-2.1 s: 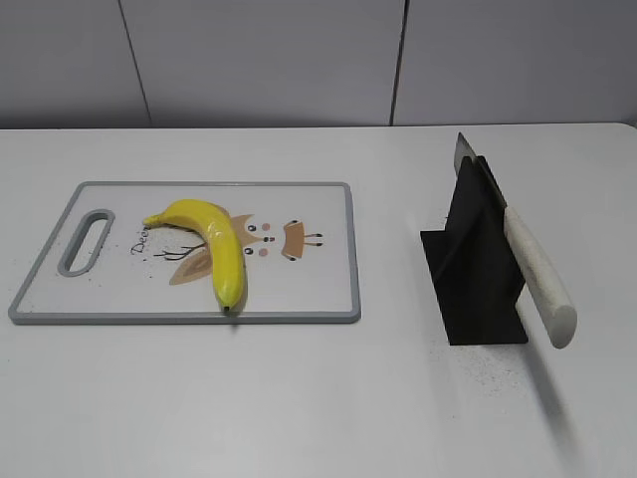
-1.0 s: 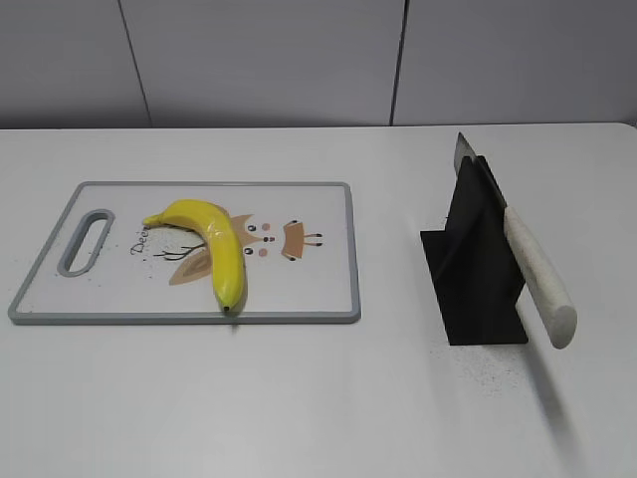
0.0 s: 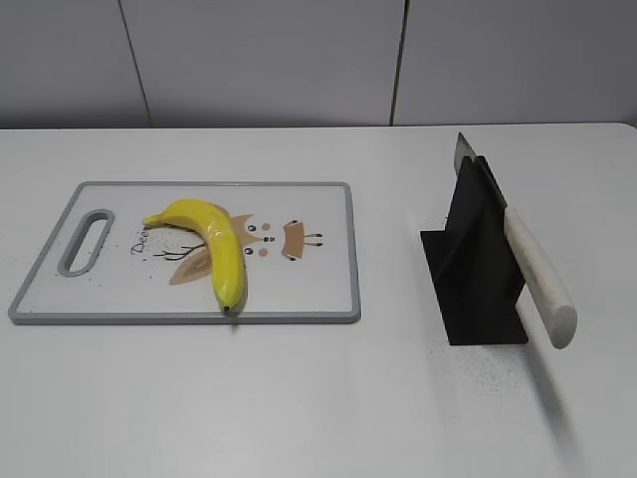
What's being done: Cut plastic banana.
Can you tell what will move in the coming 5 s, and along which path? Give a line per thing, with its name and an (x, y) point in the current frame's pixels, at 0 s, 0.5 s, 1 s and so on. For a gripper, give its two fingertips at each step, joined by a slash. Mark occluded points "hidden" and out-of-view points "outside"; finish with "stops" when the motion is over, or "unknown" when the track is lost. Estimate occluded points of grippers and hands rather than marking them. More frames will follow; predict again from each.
knife with white handle: (511, 227) (511, 227) (511, 227) (511, 227) (511, 227) (511, 227) (516, 222) (522, 217) (525, 200) (517, 154) (491, 116)
robot's right gripper: outside outside outside outside (550, 286)/(620, 286) (507, 298)/(567, 299) (508, 311)/(542, 312) (521, 308)/(541, 308) (531, 269)/(552, 270) (522, 213)/(542, 214) (519, 164)/(536, 161)

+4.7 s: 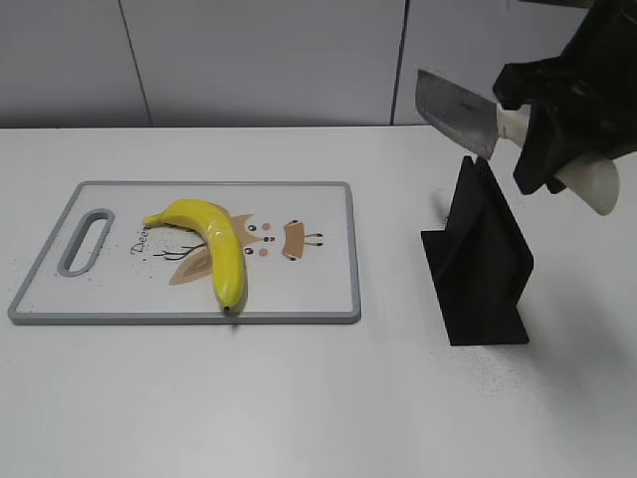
knife with white handle: (514, 138) (477, 104) (407, 95) (331, 104) (265, 135) (248, 139) (231, 142) (224, 150) (243, 210) (247, 220) (239, 184)
robot's left gripper: outside outside outside outside (65, 78)/(74, 135) (122, 114)/(123, 152) (135, 143)/(136, 156) (138, 161)/(138, 163) (171, 219)/(171, 220) (178, 244)/(178, 245) (175, 233)/(175, 234)
robot's right gripper: (520, 186)/(540, 187) (521, 155)/(534, 149) (488, 122)/(494, 111) (403, 136)/(406, 127) (358, 153)/(357, 143) (336, 152)/(334, 142) (313, 161)/(312, 151) (313, 162)/(313, 152) (326, 218)/(326, 208) (328, 235)/(328, 226) (322, 206)/(321, 197)

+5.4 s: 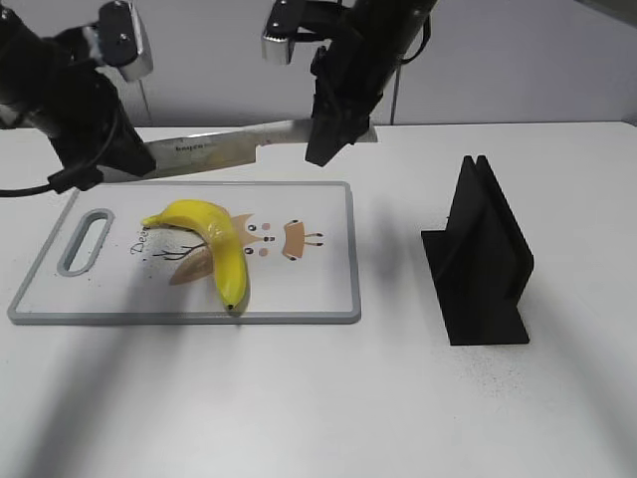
knife with white handle: (231, 147) (239, 139) (248, 134) (264, 112) (305, 77) (367, 58) (419, 80) (454, 145) (480, 172) (531, 165) (592, 167)
robot's left gripper: (153, 169)/(153, 170) (149, 166)/(149, 166) (151, 126)/(159, 170) (99, 47)/(146, 83) outside outside outside outside stops
robot's right gripper: (315, 155)/(318, 143) (336, 148)/(337, 136) (341, 144)/(341, 133) (353, 134)/(353, 124) (368, 62)/(375, 53) (410, 42)/(425, 37) (449, 128)/(465, 124) (479, 190)/(496, 186) (501, 230)/(518, 225) (549, 197)/(569, 194) (634, 262)/outside

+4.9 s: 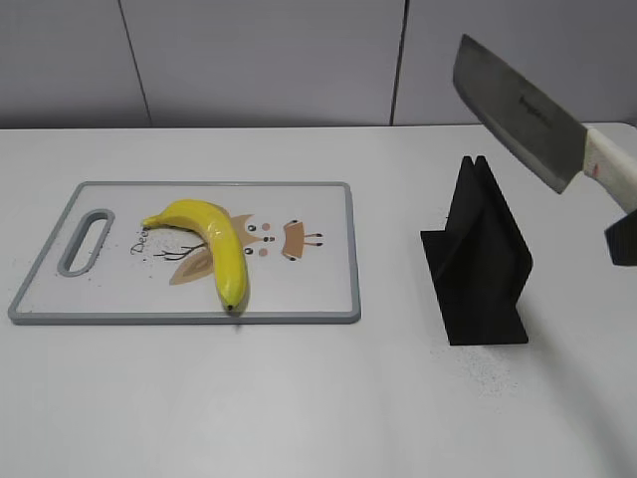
knife with white handle: (589, 161) (599, 185) (576, 196) (552, 207) (531, 218) (519, 229) (511, 227) stops
robot's right gripper: (620, 245)/outside (618, 261)/outside (553, 275)/(574, 277) (545, 259)/(566, 261) (537, 275)/(557, 277) (526, 283)/(546, 285) (501, 267)/(554, 272) (499, 210)/(583, 210) (610, 141)/outside outside outside

